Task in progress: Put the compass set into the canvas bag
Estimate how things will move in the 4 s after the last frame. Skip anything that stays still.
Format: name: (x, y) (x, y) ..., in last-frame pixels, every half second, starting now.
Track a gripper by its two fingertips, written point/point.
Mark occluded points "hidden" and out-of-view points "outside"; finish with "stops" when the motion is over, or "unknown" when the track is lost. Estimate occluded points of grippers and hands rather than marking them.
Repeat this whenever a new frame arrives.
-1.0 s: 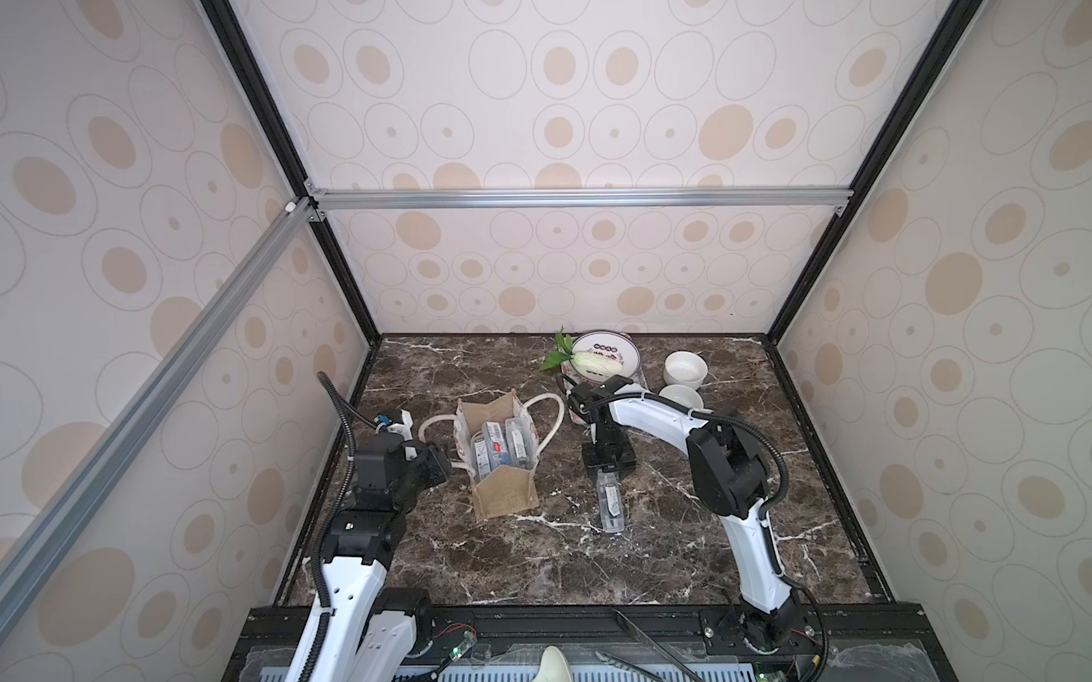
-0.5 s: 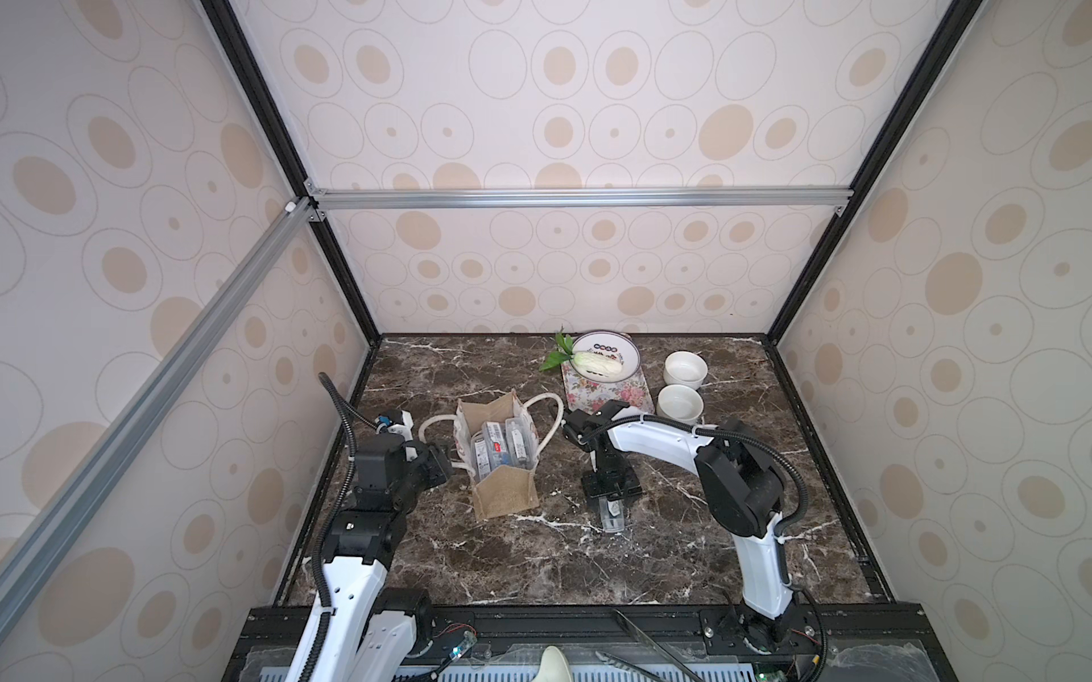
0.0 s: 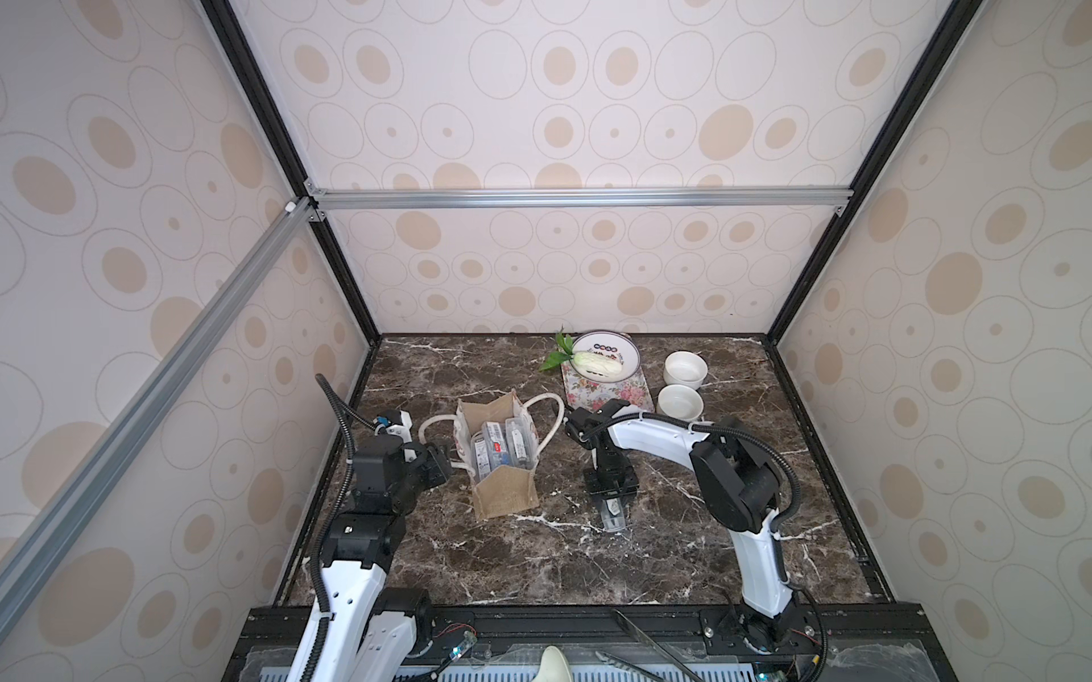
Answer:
compass set in clear plastic case: (609, 498) (635, 467) (541, 398) (491, 425) (490, 443) stops
left gripper: (454, 462)/(450, 469) (449, 459)/(445, 465) (447, 457)/(444, 464) (447, 457)/(444, 464) (445, 457)/(442, 464) (425, 416)/(420, 435) (423, 433)/(414, 449) (428, 452)/(418, 466) (450, 464)/(444, 477)
right gripper: (599, 501)/(623, 500) (625, 471)/(648, 469) (536, 417)/(555, 411) (486, 438)/(503, 431) (479, 454)/(498, 448) (568, 382)/(584, 368) (688, 453)/(696, 436) (701, 471)/(706, 452) (691, 459)/(693, 442)

